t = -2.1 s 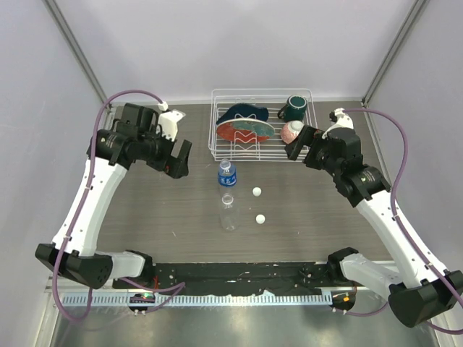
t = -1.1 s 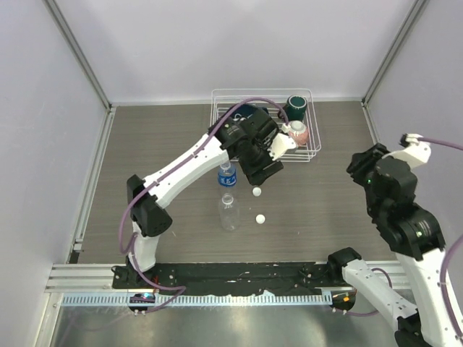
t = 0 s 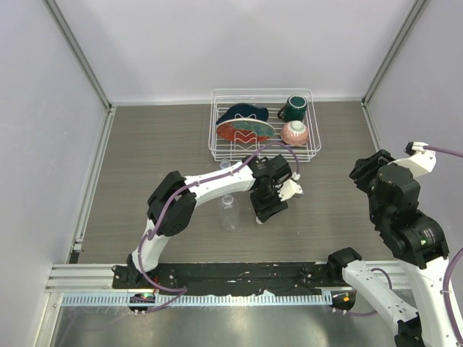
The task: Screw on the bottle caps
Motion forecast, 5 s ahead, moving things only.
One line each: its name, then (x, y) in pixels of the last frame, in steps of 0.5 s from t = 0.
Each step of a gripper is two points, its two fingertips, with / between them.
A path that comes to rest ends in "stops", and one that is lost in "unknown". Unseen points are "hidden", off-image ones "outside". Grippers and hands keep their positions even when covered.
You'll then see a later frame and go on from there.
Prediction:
white bottle cap with blue top: (260, 219) (260, 219) (259, 214) (258, 208) (252, 183) (248, 168) (262, 145) (266, 146) (268, 149) stops
robot's left gripper: (260, 211)/(264, 221) (259, 213)/(262, 221) (260, 217)/(260, 219) (259, 217)/(259, 217) (248, 161)/(248, 161) (247, 165)/(247, 165) (260, 141)/(260, 141) (265, 143)/(265, 143) stops
robot's right gripper: (358, 160)/(371, 168) (355, 162)/(366, 169) (354, 164)/(361, 169) (348, 165)/(354, 169) (317, 152)/(324, 157) (272, 135)/(273, 152) (262, 131)/(258, 147) (264, 132)/(260, 146) (264, 137)/(261, 146) stops

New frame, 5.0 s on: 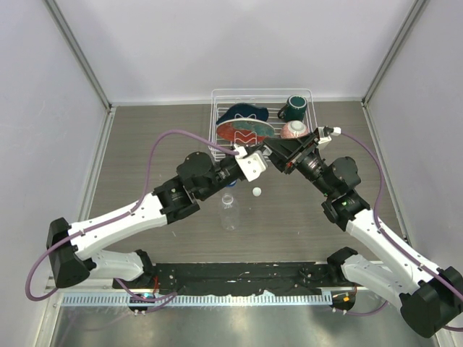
clear unlabeled plastic bottle: (229, 213) (229, 213) (229, 213) (229, 213) (229, 213) (229, 213) (233, 210) (232, 221) (234, 226) (237, 229) (237, 230)
robot's left gripper: (266, 146)/(266, 146) (261, 144)/(264, 150) (235, 133)/(255, 158) (216, 180)/(236, 197) (221, 189)/(239, 205) (229, 191)/(236, 197) (241, 192)/(247, 199) (259, 213)/(261, 222) (267, 220)/(270, 229) (260, 218)/(267, 240) (247, 215)/(252, 241)
robot's right gripper: (265, 139)/(263, 145) (265, 141)/(263, 146) (276, 141)/(278, 146) (290, 142)/(294, 146) (293, 144)/(297, 148) (294, 144)/(298, 148) (296, 145)/(300, 148) (308, 149)/(313, 153) (312, 150)/(317, 154) stops

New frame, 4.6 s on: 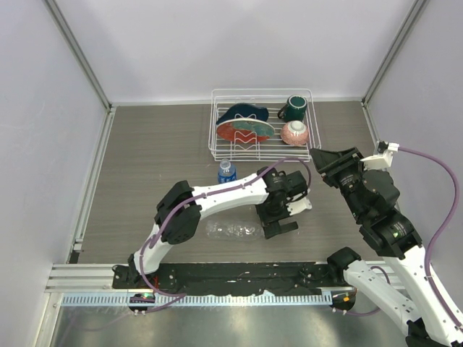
clear unlabeled plastic bottle: (237, 230) (238, 230) (238, 229) (238, 229) (238, 228) (239, 228) (241, 221) (259, 180) (249, 173) (247, 176) (256, 176)
robot's left gripper: (260, 215)/(268, 239) (234, 218)/(237, 244) (211, 216)/(214, 242) (215, 215)/(217, 240) (220, 217)/(221, 243) (220, 222)/(220, 247) (221, 227)/(222, 244) (237, 186)/(241, 206) (229, 187)/(238, 207) (244, 186)/(254, 204) (258, 191)/(267, 209)
robot's right gripper: (312, 150)/(317, 155) (312, 151)/(317, 155) (312, 151)/(317, 156) (311, 152)/(316, 156) (311, 153)/(316, 157) (311, 153)/(316, 157) (312, 153)/(317, 157) (316, 144)/(322, 147) (312, 118)/(319, 118) (276, 121)/(280, 117) (271, 130)/(275, 124)

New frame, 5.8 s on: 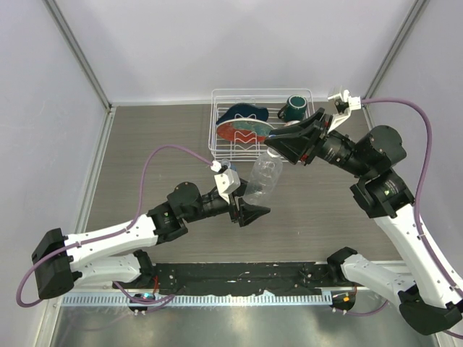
clear unlabeled plastic bottle: (263, 178) (262, 177) (261, 176) (259, 173) (256, 166) (254, 161) (252, 159) (248, 154) (242, 147) (239, 150) (242, 167)
white bottle cap with blue top: (273, 140) (272, 140) (271, 141) (269, 139) hidden hidden (259, 133) (255, 129) (246, 122) (239, 126) (244, 142)
robot's left gripper: (262, 190)/(270, 208) (261, 187)/(269, 206) (260, 186)/(268, 204) (258, 183)/(266, 201) (253, 170)/(265, 185) (250, 164)/(264, 178) (247, 164)/(261, 177) (245, 164)/(260, 175) (242, 160)/(257, 171) (239, 156)/(252, 168) (251, 181)/(257, 198)
robot's right gripper: (266, 138)/(270, 131) (269, 140)/(272, 133) (264, 140)/(268, 133) (262, 139)/(266, 132) (261, 132)/(266, 127) (257, 131)/(264, 126) (255, 130)/(262, 125) (249, 127)/(256, 122) (241, 140)/(254, 130) (245, 164)/(258, 141) (254, 168)/(260, 136)

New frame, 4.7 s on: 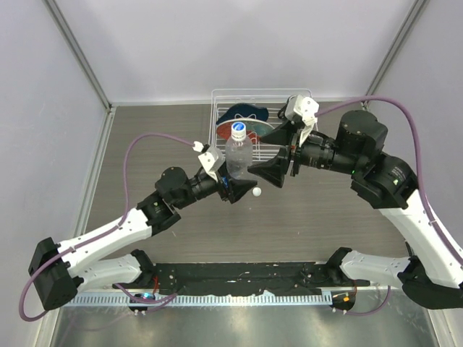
clear unlabeled plastic bottle: (239, 154) (244, 175) (244, 182) (245, 183) (244, 183) (244, 180) (242, 168) (235, 153) (226, 149) (220, 148) (221, 152)
white bottle cap with blue top: (239, 129) (247, 150) (249, 157) (249, 157) (248, 156) (247, 154) (244, 141) (236, 128) (225, 126) (218, 123) (218, 127)
robot's left gripper: (246, 166)/(256, 181) (252, 185)/(256, 204) (254, 193)/(254, 213) (254, 193)/(254, 213) (253, 193)/(254, 212) (253, 190)/(253, 209) (249, 179)/(253, 196) (238, 161)/(249, 174) (227, 154)/(240, 166) (220, 153)/(235, 163) (222, 152)/(236, 164)
robot's right gripper: (249, 166)/(260, 138) (253, 170)/(258, 137) (248, 174)/(245, 143) (246, 168)/(242, 148) (245, 162)/(242, 150) (243, 159)/(241, 148) (238, 145)/(238, 135) (230, 128)/(234, 120) (224, 125)/(231, 119) (214, 123)/(223, 119) (211, 126)/(233, 117)

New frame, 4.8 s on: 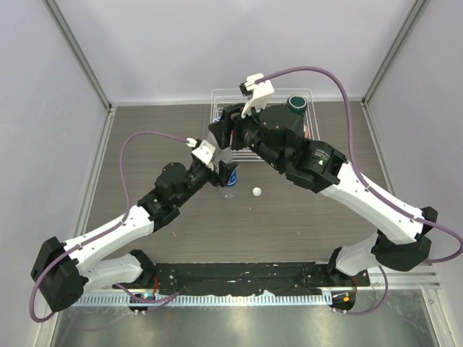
clear unlabeled plastic bottle: (220, 147) (223, 161) (227, 180) (230, 185) (230, 185) (231, 184) (231, 182) (231, 174) (229, 162) (222, 154) (217, 153)
white bottle cap with blue top: (218, 122) (220, 139) (224, 154) (228, 158) (229, 158) (230, 157) (230, 155) (228, 147) (225, 134) hidden hidden
robot's left gripper: (221, 151)/(236, 161) (229, 165)/(239, 180) (243, 192)/(243, 210) (246, 199)/(241, 217) (246, 198)/(242, 217) (246, 197)/(242, 215) (247, 195)/(243, 213) (244, 185)/(244, 203) (238, 172)/(244, 187) (228, 164)/(238, 176) (224, 163)/(235, 175)
robot's right gripper: (212, 125)/(228, 119) (231, 129)/(251, 111) (242, 165)/(239, 136) (236, 166)/(225, 140) (232, 164)/(221, 143) (231, 164)/(221, 146) (228, 160)/(223, 151) (224, 149)/(222, 140) (221, 135)/(224, 127) (211, 128)/(219, 123) (209, 127)/(221, 123)

